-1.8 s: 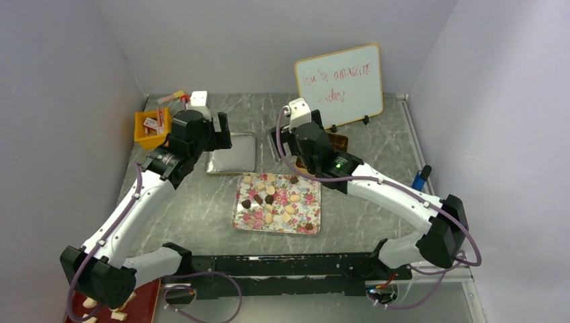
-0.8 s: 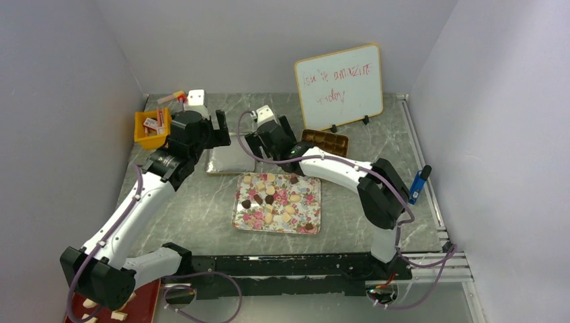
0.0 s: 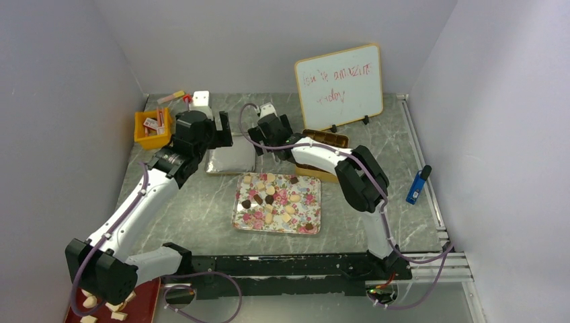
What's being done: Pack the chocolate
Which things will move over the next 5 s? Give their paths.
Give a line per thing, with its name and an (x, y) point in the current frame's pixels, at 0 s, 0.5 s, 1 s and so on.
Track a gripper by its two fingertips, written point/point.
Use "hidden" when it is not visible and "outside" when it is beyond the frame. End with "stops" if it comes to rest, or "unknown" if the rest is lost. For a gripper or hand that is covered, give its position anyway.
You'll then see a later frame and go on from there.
metal tongs: (275, 145) (275, 145) (275, 145) (275, 145) (275, 145) (277, 144) (279, 144) (280, 135) (284, 147) (295, 174) (303, 200)
robot's left gripper: (202, 131)/(229, 130) (203, 130)/(230, 129) (203, 131)/(229, 130) (203, 132)/(229, 131) (202, 133)/(228, 132) (202, 133)/(228, 132) (203, 134)/(229, 133) (207, 138)/(232, 136) (209, 140)/(234, 139) stops
robot's right gripper: (261, 145)/(283, 136) (264, 142)/(286, 135) (264, 143)/(285, 136) (267, 145)/(286, 139) (267, 143)/(281, 139) (273, 144)/(277, 143) (274, 146)/(279, 144) (273, 135)/(278, 134) (278, 156)/(284, 155) (288, 179)/(294, 177) (308, 210)/(313, 208)

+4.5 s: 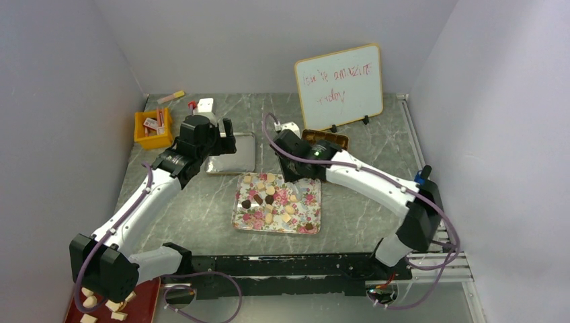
metal tongs: (295, 172) (303, 198) (309, 219) (307, 220) (304, 220) (302, 220) (303, 218) (304, 219) (304, 222) stops
robot's right gripper: (287, 175)/(292, 174) (305, 207)/(311, 205) (309, 223)/(321, 219) (308, 224)/(319, 221) (302, 222)/(314, 219) (299, 221)/(311, 218) (300, 216)/(312, 213) (302, 218)/(314, 215) stops

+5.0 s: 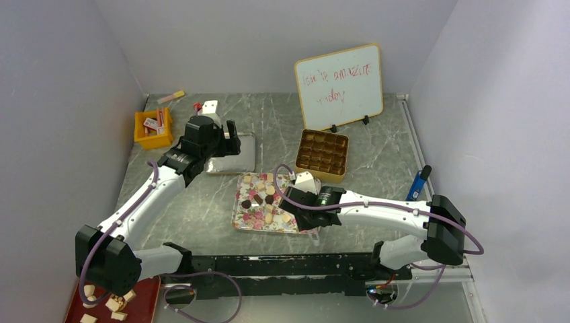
metal tongs: (304, 225) (303, 219) (306, 205) (328, 180) (341, 163) (345, 156) (346, 155) stops
robot's right gripper: (303, 222)/(313, 219) (301, 217)/(311, 214) (301, 203)/(312, 200) (325, 174)/(336, 174) (339, 159)/(349, 160) (342, 156)/(351, 157) stops

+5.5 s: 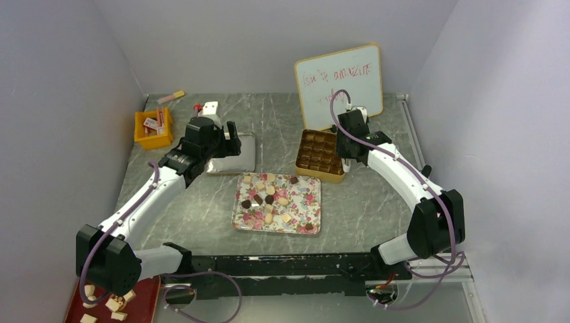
metal tongs: (346, 152) (347, 150) (347, 150) (347, 150) (337, 155) (316, 177) (305, 200) (303, 208) stops
robot's right gripper: (341, 152)/(351, 152) (341, 152)/(351, 152) (341, 152)/(351, 152) (341, 152)/(352, 152) (337, 153)/(345, 153) (307, 181)/(315, 178) (304, 208)/(313, 203) (302, 212)/(312, 206) (300, 216)/(311, 208) stops

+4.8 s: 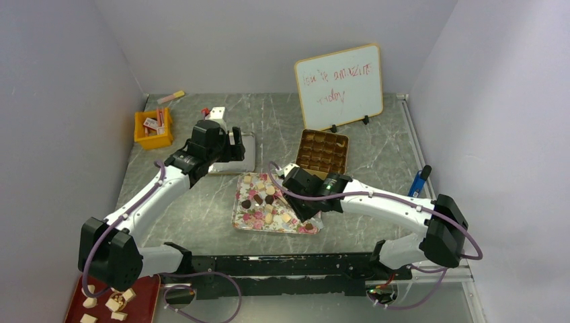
metal tongs: (298, 211) (300, 202) (306, 183) (331, 159) (336, 152) (336, 151) (337, 150) (334, 151) (322, 164) (310, 179) (312, 208)
oval white chocolate: (283, 201) (286, 191) (288, 173) hidden hidden hidden hidden hidden hidden hidden hidden
robot's right gripper: (299, 216)/(306, 210) (299, 210)/(306, 205) (304, 186)/(312, 182) (328, 158)/(337, 157) (333, 153)/(341, 152) (332, 153)/(340, 152) (333, 151)/(341, 151) (332, 151)/(341, 150) (328, 151)/(335, 151) (309, 184)/(315, 181) (312, 213)/(318, 210)

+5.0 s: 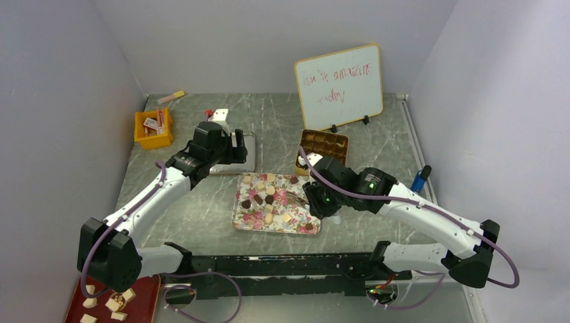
metal tongs: (313, 207) (310, 224) (307, 226) (305, 225) (304, 223) (303, 222) (300, 210) (308, 173) (323, 146) stops
square white chocolate: (286, 217) (286, 217) (286, 217) (286, 217) (286, 216) (286, 215) (282, 198) hidden hidden hidden hidden
robot's right gripper: (312, 212)/(318, 208) (311, 227)/(317, 222) (307, 229)/(317, 221) (305, 228)/(315, 220) (303, 229)/(313, 220) (304, 227)/(310, 221) (299, 216)/(306, 211) (302, 178)/(311, 175) (320, 149)/(329, 148) stops

